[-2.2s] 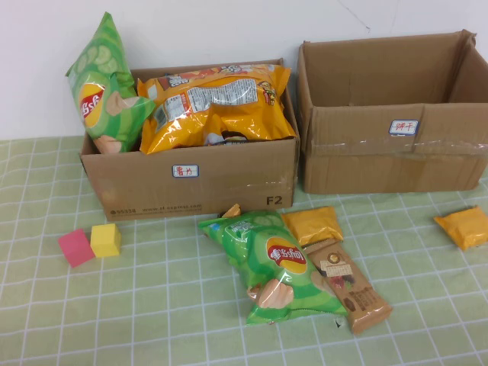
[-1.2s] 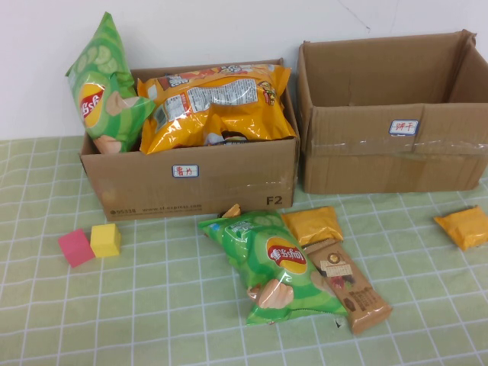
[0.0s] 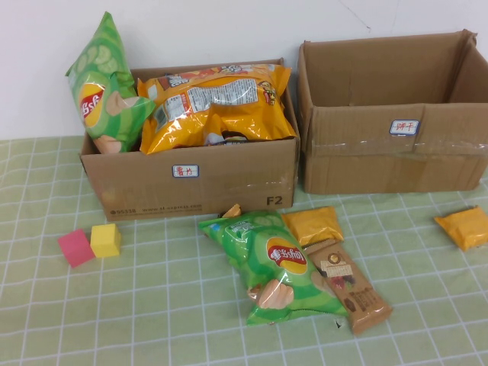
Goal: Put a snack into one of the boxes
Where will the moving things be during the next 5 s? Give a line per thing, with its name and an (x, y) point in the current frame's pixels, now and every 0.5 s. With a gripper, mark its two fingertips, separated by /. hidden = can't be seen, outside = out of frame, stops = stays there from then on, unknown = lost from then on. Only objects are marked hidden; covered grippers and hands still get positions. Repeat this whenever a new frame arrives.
small orange snack packet: (465, 227) (466, 227) (466, 227) (466, 227) (466, 228) (458, 230) (425, 161) (376, 82) (348, 122) (342, 121) (342, 121)
robot's right gripper: outside outside outside (475, 225)/outside (444, 222)/outside (447, 234)/(477, 233) (386, 192)/(413, 196) (378, 6)/(407, 11) (341, 39)/(375, 43) (425, 107)/(437, 104) (419, 227)/(419, 227)

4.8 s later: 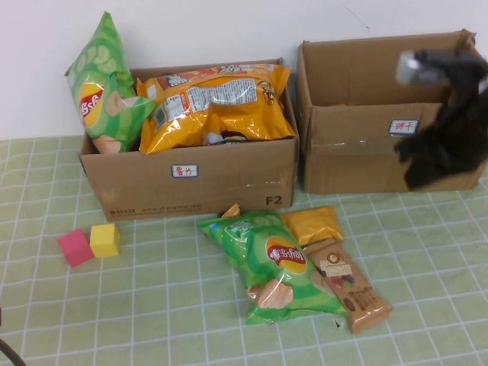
small orange snack packet: (312, 226) (312, 226) (312, 226) (312, 226) (312, 226) (312, 226) (312, 226) (329, 224) (335, 223) stops
green Lay's chip bag: (272, 267) (272, 267) (272, 267) (272, 267) (272, 267) (272, 267) (275, 269) (323, 297) (342, 309) stops
brown snack bar packet: (347, 285) (347, 285) (347, 285) (347, 285) (347, 285) (347, 285) (347, 285) (375, 284) (386, 284) stops
robot's left gripper: outside outside (3, 319)/(3, 319) (59, 318)/(59, 318) (166, 229)/(169, 228) (210, 224)/(250, 218) (224, 224)/(255, 215) (315, 243)/(339, 240) (275, 198)/(300, 202) (246, 210)/(269, 221) (236, 227)/(257, 237)
robot's right gripper: (407, 186)/(407, 185) (430, 285)/(431, 284) (411, 280)/(412, 280) (375, 305)/(376, 304) outside outside outside outside outside outside outside

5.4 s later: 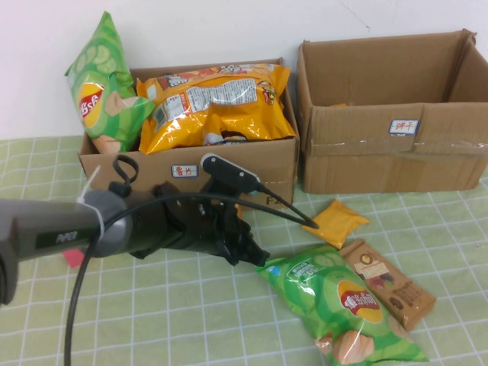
small orange and black snack: (227, 220) (227, 220) (230, 220) hidden (262, 171) (321, 38) hidden (248, 13) (140, 21) hidden hidden
robot's left gripper: (254, 235)/(257, 236) (263, 206)/(275, 210) (238, 214)/(265, 227) (250, 218)/(252, 219) (272, 187)/(273, 188) outside (366, 13)/(408, 24) (247, 77)/(247, 78) (144, 88)/(144, 88) outside outside

